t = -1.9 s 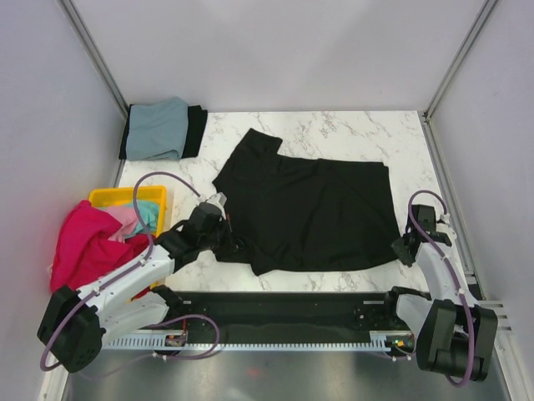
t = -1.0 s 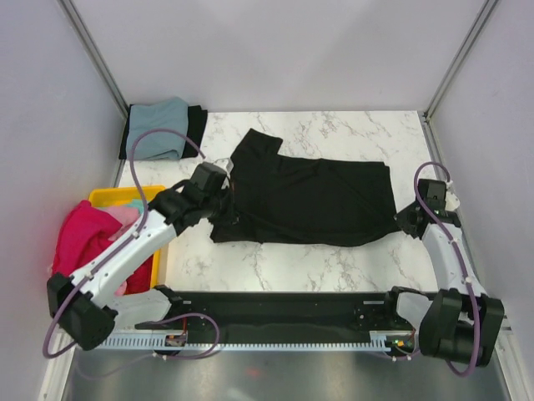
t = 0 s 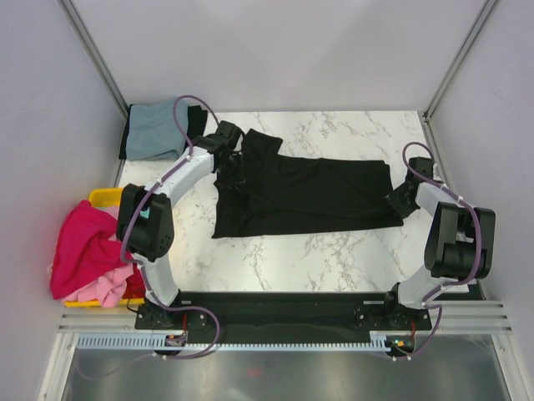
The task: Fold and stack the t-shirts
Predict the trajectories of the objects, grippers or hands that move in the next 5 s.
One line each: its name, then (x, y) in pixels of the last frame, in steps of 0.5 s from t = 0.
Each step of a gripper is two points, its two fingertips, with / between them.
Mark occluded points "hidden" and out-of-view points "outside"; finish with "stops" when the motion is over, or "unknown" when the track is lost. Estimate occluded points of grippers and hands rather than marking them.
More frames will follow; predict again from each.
black t-shirt: (300, 193) (301, 192) (302, 191) (303, 190) (305, 189) (305, 189) (305, 189) (304, 191) (304, 199) (304, 204) (304, 206)
robot's left gripper: (237, 189)/(241, 189) (217, 176)/(241, 172) (208, 211)/(232, 210) (203, 219)/(226, 219) (203, 219)/(226, 218) (203, 230)/(228, 227) (214, 240)/(233, 233) (229, 228)/(229, 228) (219, 234)/(220, 234) (206, 225)/(227, 218) (186, 216)/(210, 212)
robot's right gripper: (388, 204)/(396, 214) (396, 172)/(411, 192) (375, 206)/(375, 207) (379, 211)/(379, 211) (379, 162)/(392, 174) (395, 181)/(412, 200) (391, 198)/(405, 215) (397, 206)/(397, 206) (401, 226)/(403, 229) (394, 180)/(414, 200) (260, 221)/(281, 221)

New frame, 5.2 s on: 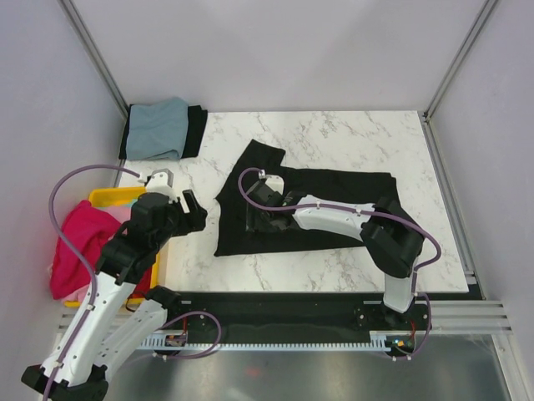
robot's left gripper: (180, 215)/(205, 211) (180, 216)/(204, 212) (180, 216)/(204, 212) (180, 216)/(204, 212) (181, 216)/(204, 213) (182, 217)/(206, 213) (196, 223)/(218, 219) (210, 245)/(229, 241) (210, 246)/(226, 242) (218, 239)/(226, 237) (223, 234)/(223, 234)
robot's right gripper: (250, 226)/(269, 227) (250, 229)/(269, 230) (263, 230)/(270, 230) (269, 226)/(269, 226) (268, 199)/(268, 199) (267, 194)/(277, 198) (274, 172)/(299, 180) (329, 208)/(355, 217) (380, 221)/(395, 239) (392, 229)/(395, 233) (398, 234)/(398, 234)

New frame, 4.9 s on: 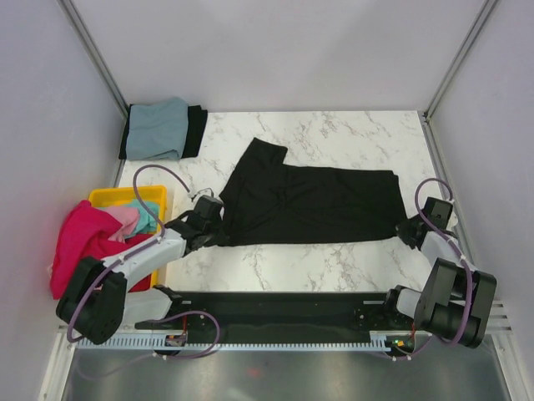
black t-shirt: (305, 201) (308, 205) (309, 206) (309, 206) (309, 206) (309, 206) (309, 206) (309, 206) (309, 206) (310, 208) (320, 216)
robot's left gripper: (223, 236)/(223, 236) (206, 244)/(230, 237) (235, 140)/(256, 135) (245, 141)/(261, 136) (262, 145)/(271, 142) (265, 146)/(265, 146) (264, 143)/(264, 143) (263, 145)/(263, 145) (262, 137)/(262, 137) (248, 151)/(248, 151) (236, 238)/(240, 238)
robot's right gripper: (397, 232)/(397, 232) (389, 224)/(403, 247) (382, 189)/(402, 208) (377, 192)/(399, 209) (375, 194)/(397, 211) (370, 182)/(391, 197) (389, 160)/(405, 172) (387, 172)/(401, 182) (385, 174)/(385, 174) (393, 170)/(393, 170) (391, 182)/(394, 185)

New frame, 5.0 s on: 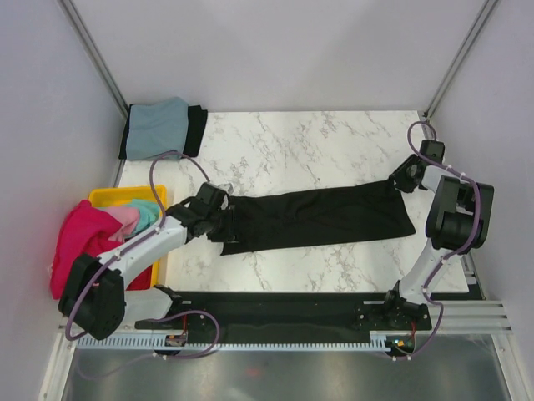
robot's left gripper: (232, 239)/(239, 239) (223, 222)/(236, 221) (215, 216)/(228, 217) (215, 217)/(227, 217) (215, 217)/(227, 218) (215, 217)/(226, 218) (215, 218)/(226, 219) (222, 227)/(235, 228) (242, 242)/(255, 242) (254, 248)/(263, 249) (253, 243)/(264, 245)
robot's right gripper: (390, 180)/(397, 186) (391, 171)/(407, 185) (377, 170)/(393, 178) (383, 176)/(390, 179) (383, 183)/(383, 183) (393, 162)/(393, 162) (393, 219)/(414, 236) (391, 191)/(410, 209) (383, 199)/(400, 213) stops

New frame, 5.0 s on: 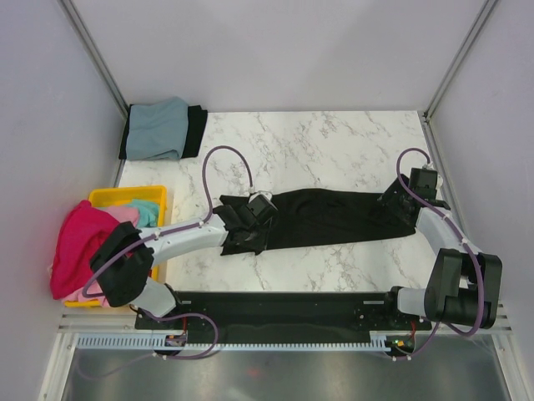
black t-shirt: (317, 219) (317, 219) (317, 219) (317, 219) (317, 219) (317, 218) (318, 215) (313, 207) (313, 207) (317, 213) (319, 216)
robot's left gripper: (253, 243)/(264, 245) (258, 248)/(258, 248) (258, 246)/(258, 246) (257, 247)/(257, 247) (256, 247)/(256, 247) (256, 247)/(256, 247) (247, 194)/(247, 194) (235, 153)/(235, 153) (234, 167)/(234, 167) (236, 209)/(236, 209) (236, 226)/(236, 226)
robot's right gripper: (381, 200)/(398, 214) (385, 203)/(396, 212) (387, 211)/(394, 217) (391, 196)/(398, 202) (391, 198)/(396, 203) (392, 203)/(392, 203) (400, 159)/(400, 159) (388, 155)/(388, 155) (395, 158)/(395, 158) (397, 180)/(397, 180) (400, 192)/(400, 192)

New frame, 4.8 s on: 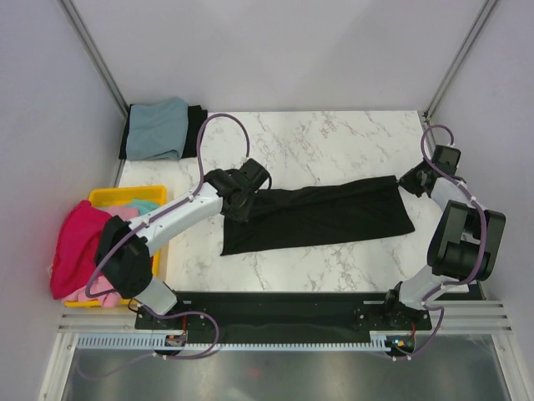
black t-shirt: (319, 216) (320, 218) (320, 218) (315, 217) (293, 211) (275, 219) (275, 220) (275, 215) (274, 197) (274, 190) (274, 190)
robot's left gripper: (236, 217)/(236, 217) (226, 239)/(246, 247) (228, 226)/(248, 230) (235, 230)/(246, 231) (255, 173)/(265, 172) (259, 141)/(281, 138) (227, 92)/(254, 90) (216, 174)/(240, 173) (212, 200)/(235, 198) (214, 228)/(236, 225) (222, 249)/(239, 245)
robot's right gripper: (400, 182)/(400, 182) (395, 194)/(407, 211) (394, 170)/(407, 185) (362, 197)/(376, 207) (296, 231)/(311, 239) (256, 210)/(281, 213) (264, 170)/(284, 171) (256, 159)/(275, 161) (263, 128)/(280, 136) (260, 123)/(276, 129) (288, 193)/(306, 197)

